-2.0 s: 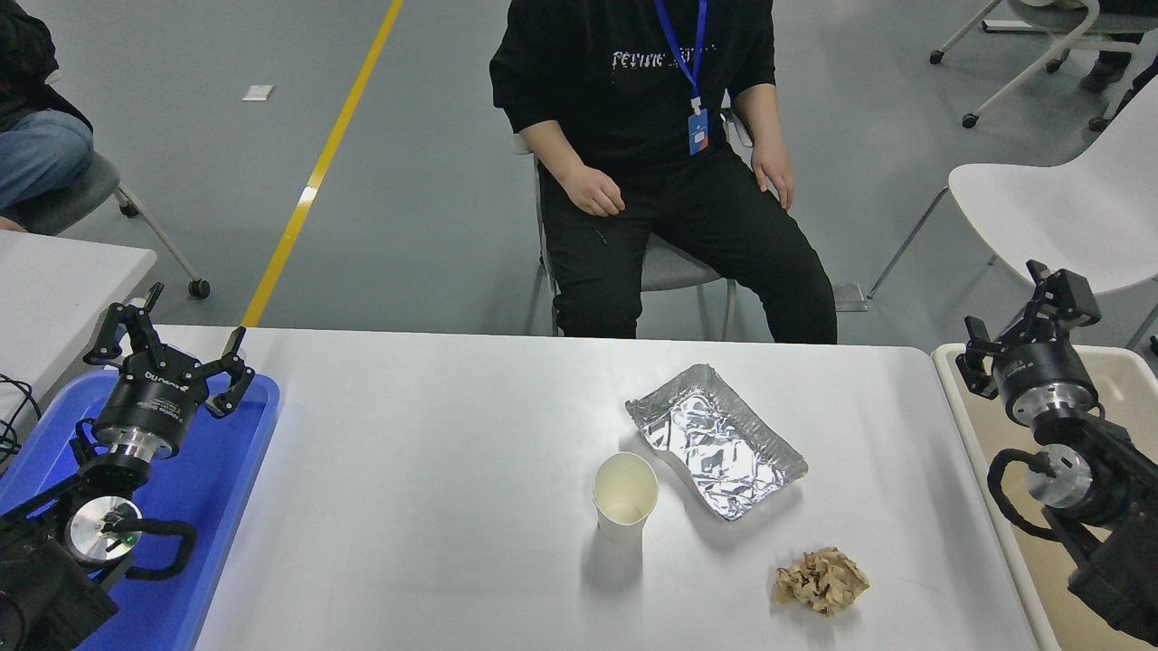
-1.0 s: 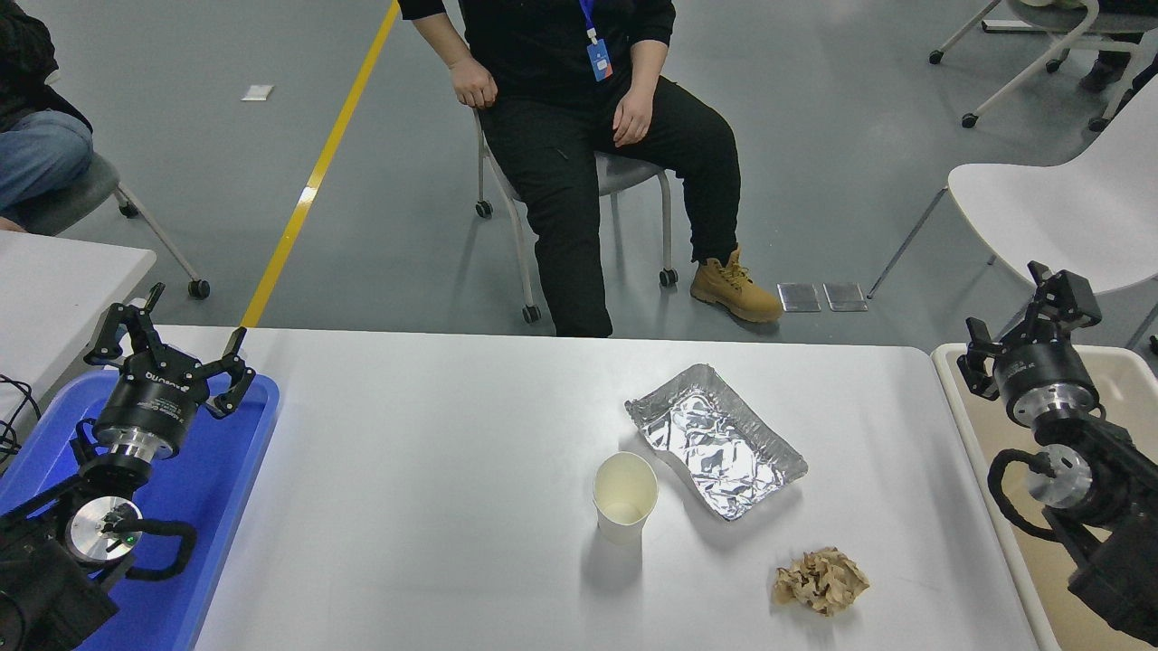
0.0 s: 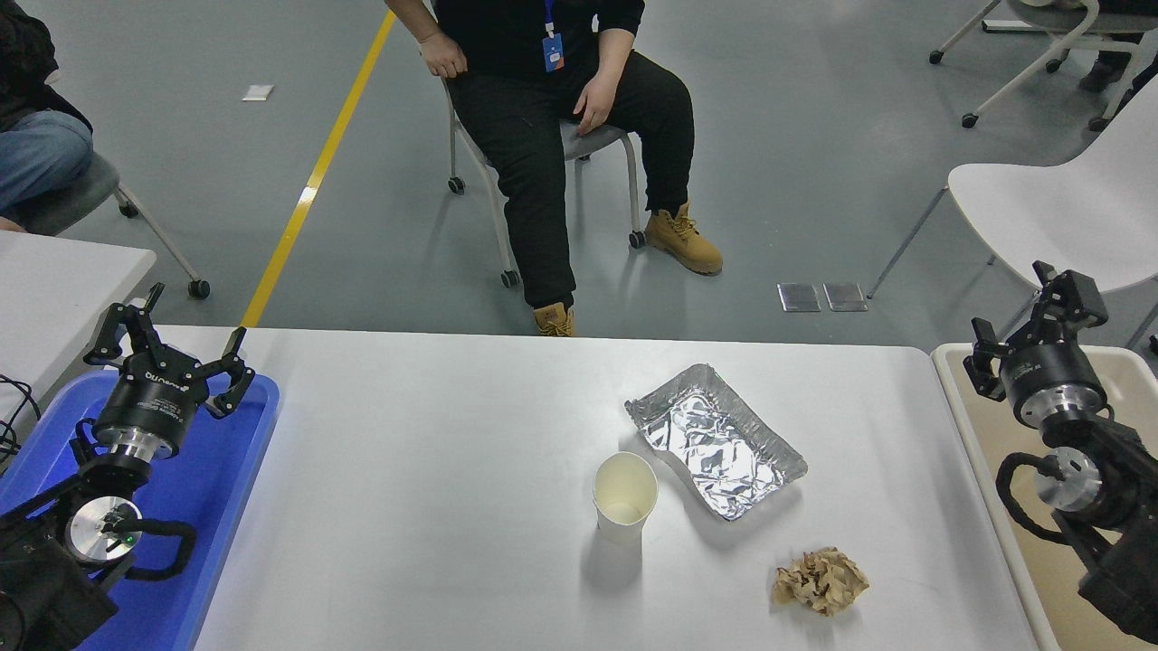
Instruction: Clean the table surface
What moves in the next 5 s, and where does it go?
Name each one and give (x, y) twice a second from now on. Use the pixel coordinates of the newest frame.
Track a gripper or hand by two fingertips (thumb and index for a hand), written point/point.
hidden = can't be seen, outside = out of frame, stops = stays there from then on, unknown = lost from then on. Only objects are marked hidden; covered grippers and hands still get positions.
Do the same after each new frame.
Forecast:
white paper cup: (624, 497) (624, 497) (624, 497) (624, 497) (624, 497) (624, 497) (624, 497) (624, 497) (625, 501) (628, 510) (630, 475)
right hand: (577, 110)/(579, 134) (568, 96)/(574, 118) (581, 92)/(582, 112) (581, 89)/(583, 109) (581, 89)/(583, 109) (581, 89)/(583, 109) (581, 89)/(583, 109) (581, 89)/(583, 109) (580, 90)/(582, 110) (579, 92)/(581, 112) (572, 106)/(577, 130)
robot's right gripper: (1036, 261)/(980, 313) (926, 226)/(909, 286) (797, 310)/(832, 332) (725, 421)/(773, 399) (679, 437)/(730, 409) (619, 480)/(668, 447) (597, 496)/(641, 461) (610, 493)/(647, 465) (622, 500)/(643, 484) (635, 501)/(635, 501) (636, 474)/(636, 474)

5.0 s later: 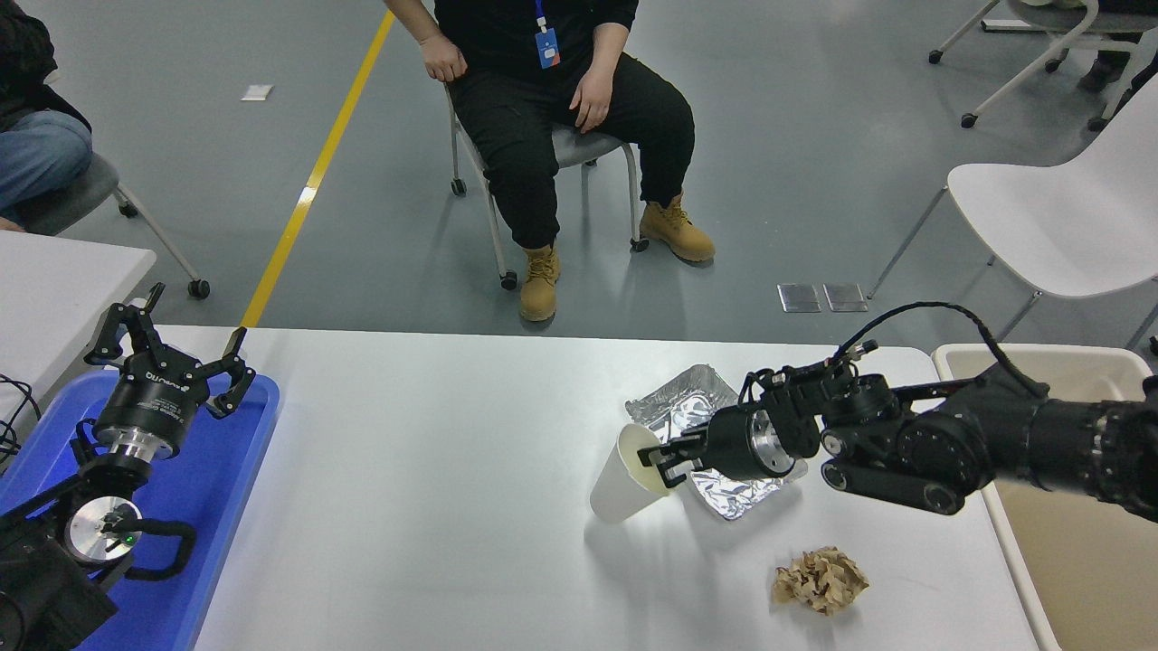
white paper cup: (630, 474) (648, 363) (722, 238) (913, 198) (1123, 299) (1150, 405) (1124, 463) (1110, 495) hidden hidden hidden
right hand: (572, 107)/(577, 130) (552, 141)/(556, 162) (502, 69)/(501, 88) outside outside outside outside outside outside outside outside
robot's right gripper: (636, 471)/(636, 471) (659, 354)/(659, 354) (727, 238)/(727, 238) (960, 198)/(960, 198) outside outside (1147, 481)/(1147, 481) (1115, 483)/outside (1138, 456)/outside (1135, 356)/outside outside/(1156, 272)

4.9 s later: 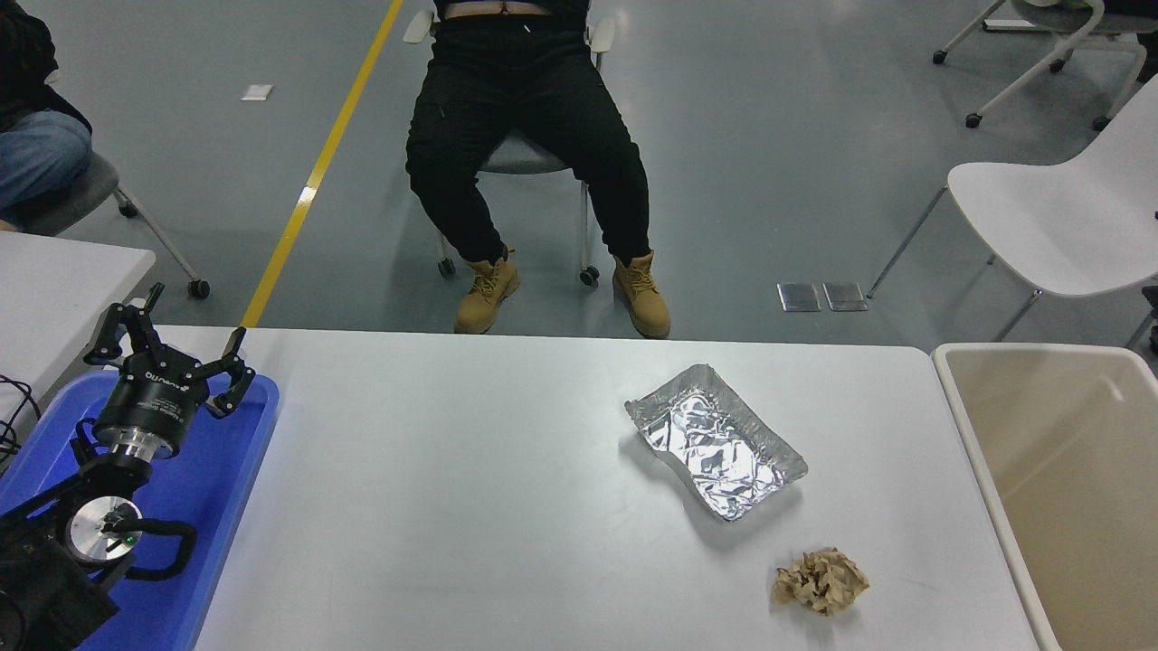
left hand: outside outside outside outside (385, 98)/(374, 109) (433, 61)/(428, 76) (448, 39)/(441, 53) (429, 41)/(421, 54) (417, 42)/(410, 57) (408, 21)/(404, 33) (408, 40)/(410, 53)
right hand: outside outside outside outside (635, 92)/(642, 103) (590, 56)/(595, 72) (560, 39)/(561, 53) (566, 39)/(568, 52) (572, 37)/(578, 49) (580, 20)/(584, 31) (581, 28)/(588, 40)
robot's right gripper: outside (1151, 124)/(1113, 199) (1117, 104)/(1078, 180) (1101, 119)/(1041, 189) (1047, 208)/(979, 263) (1035, 243)/(966, 293) (1050, 238)/(980, 290) (957, 222)/(949, 287) (885, 218)/(933, 251) (758, 322)/(810, 313) (695, 410)/(741, 380)

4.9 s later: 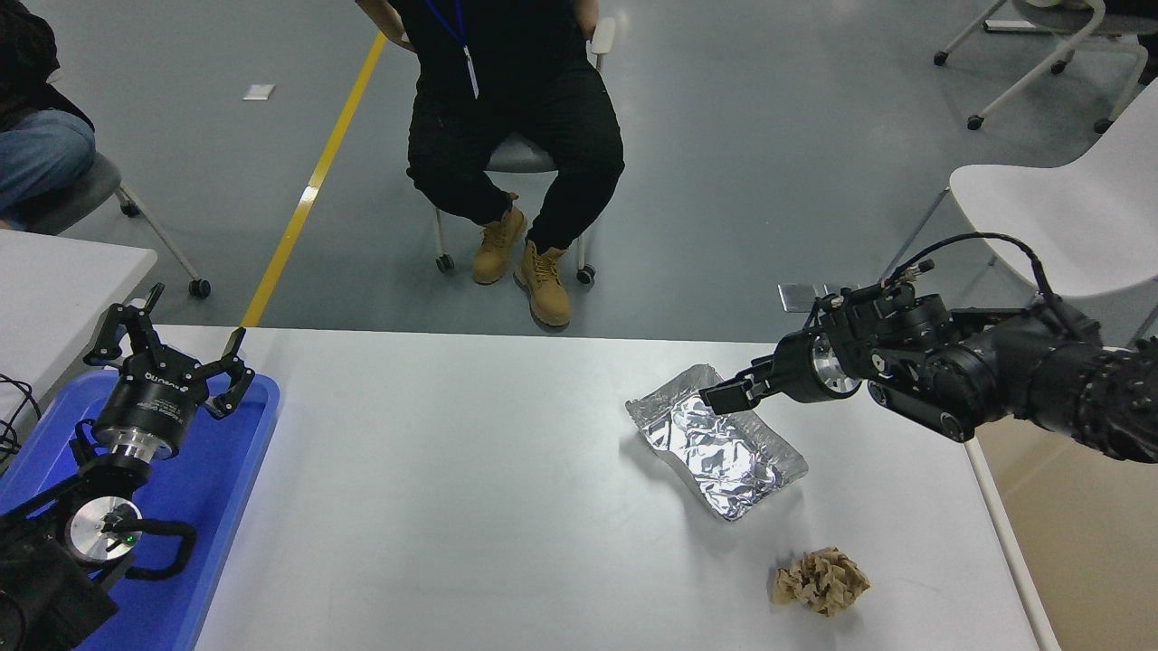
aluminium foil tray: (715, 441) (715, 441) (715, 441) (715, 441) (714, 442) (712, 439) (700, 402) (706, 341) (760, 233) (819, 191) (999, 232)
left hand: (407, 36)/(411, 49) (414, 63)/(409, 76) (402, 76)/(398, 90) (420, 42)/(412, 57) (428, 23)/(419, 38) (423, 26)/(414, 41) (407, 33)/(399, 47) (389, 36)/(380, 51) (351, 60)/(340, 76) (436, 99)/(434, 126) (445, 38)/(442, 55)
right hand: (581, 25)/(588, 38) (579, 41)/(586, 54) (565, 47)/(574, 61) (523, 83)/(523, 99) (495, 87)/(493, 103) (488, 89)/(487, 104) (460, 94)/(460, 107) (416, 107)/(418, 119) (413, 112)/(414, 125) (432, 109)/(436, 124) (439, 105)/(444, 118)
robot's right gripper: (702, 399)/(749, 371) (696, 427)/(740, 396) (720, 425)/(760, 399) (735, 436)/(754, 423) (742, 441)/(748, 437) (746, 443)/(746, 443) (737, 419)/(737, 419) (741, 351)/(741, 351) (794, 251)/(794, 251) (847, 208)/(847, 208) (1032, 256)/(1032, 256)

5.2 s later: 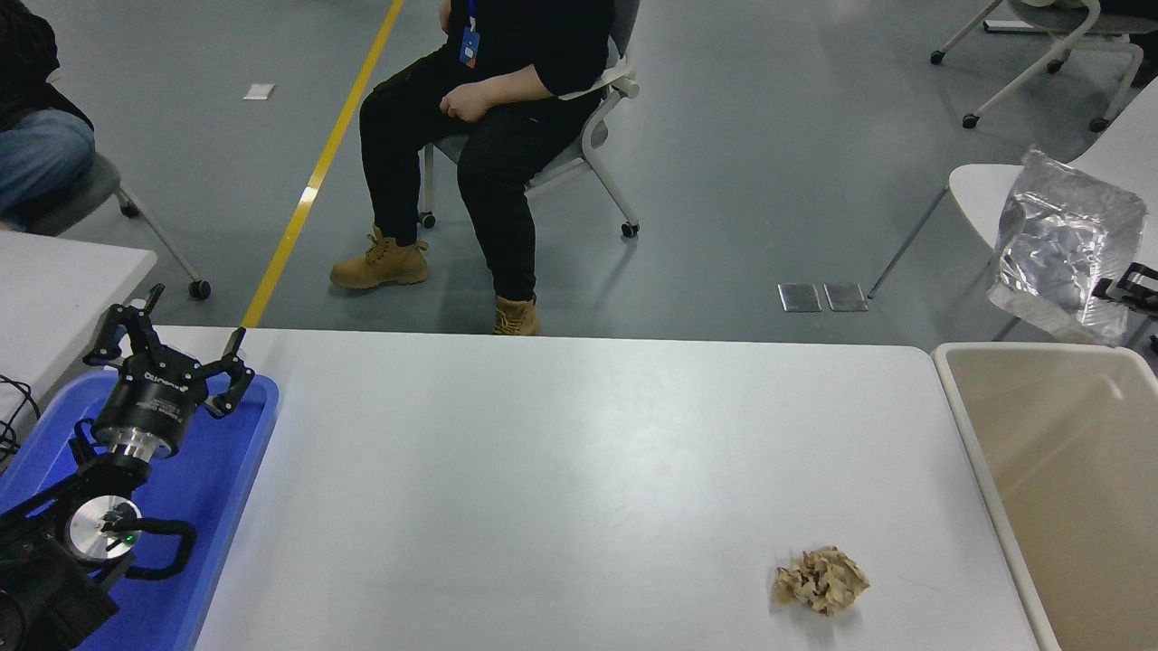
aluminium foil tray: (1066, 248) (1145, 325) (1151, 400) (1110, 457) (1083, 482) (1080, 479) hidden hidden hidden hidden hidden
left hand: (449, 14)/(445, 29) outside outside outside (488, 54)/(482, 70) (476, 82)/(468, 98) (472, 88)/(464, 104) (501, 45)/(504, 59) (554, 0)/(571, 7) (534, 0)/(550, 4) outside
right hand: (441, 103)/(447, 116) (461, 96)/(468, 110) (474, 92)/(483, 107) (482, 114)/(489, 127) (496, 144)/(501, 157) (513, 169)/(517, 182) (517, 173)/(520, 187) (503, 153)/(507, 167) (488, 132)/(494, 146) (470, 116)/(476, 129) (461, 101)/(467, 116)
robot's right gripper: (1092, 285)/(1092, 285) outside outside (1149, 507)/(1149, 507) (1119, 522)/(1119, 522) (1096, 499)/(1149, 527) (1114, 454)/outside outside outside outside (1048, 101)/(974, 168)

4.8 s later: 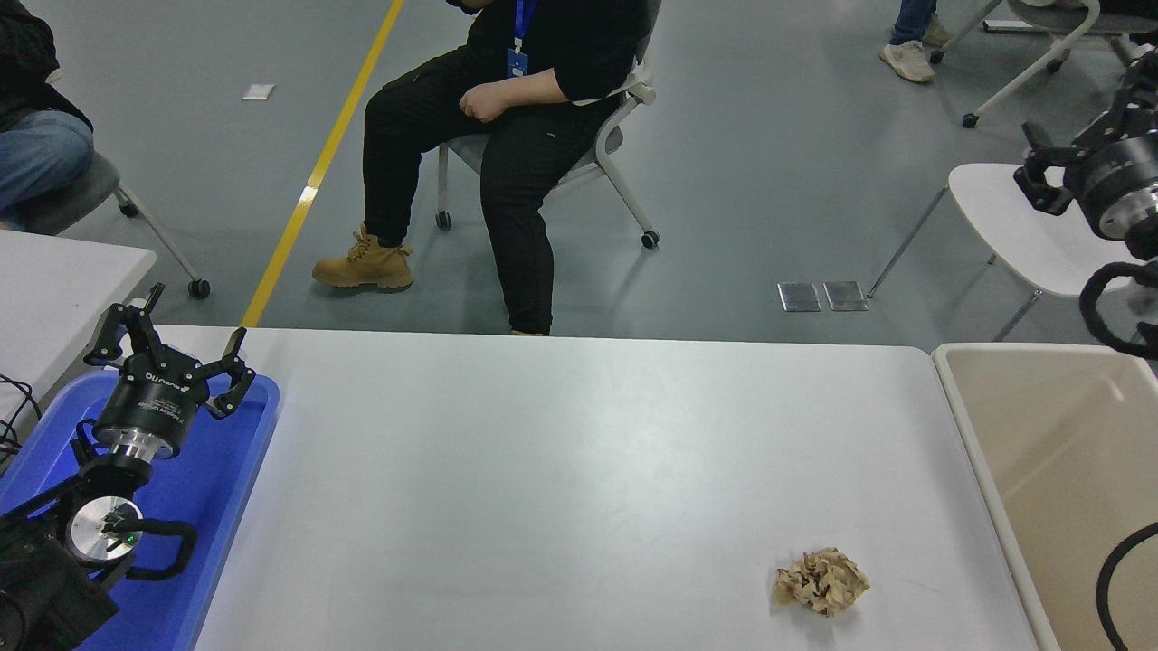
left hand: outside outside outside (566, 0)/(584, 9) (561, 0)/(578, 10) (536, 5)/(546, 20) (461, 60)/(451, 75) (468, 53)/(461, 68) (447, 59)/(442, 74) (406, 78)/(399, 93) (362, 98)/(353, 114)
right hand: (461, 101)/(467, 116) (463, 105)/(469, 119) (473, 121)/(479, 135) (489, 138)/(495, 152) (487, 142)/(492, 155) (486, 142)/(491, 156) (485, 142)/(491, 156) (486, 145)/(492, 158) (467, 156)/(472, 170) (432, 177)/(439, 191) (405, 190)/(411, 206)
robot's right gripper: (1110, 47)/(1028, 122) (991, 181)/(925, 238) (980, 208)/(916, 263) (1001, 202)/(936, 258) (1024, 170)/(997, 242) (912, 204)/(957, 239) (787, 346)/(838, 340) (767, 473)/(814, 444) (799, 551)/(842, 510) (804, 593)/(844, 547) (807, 603)/(848, 560)

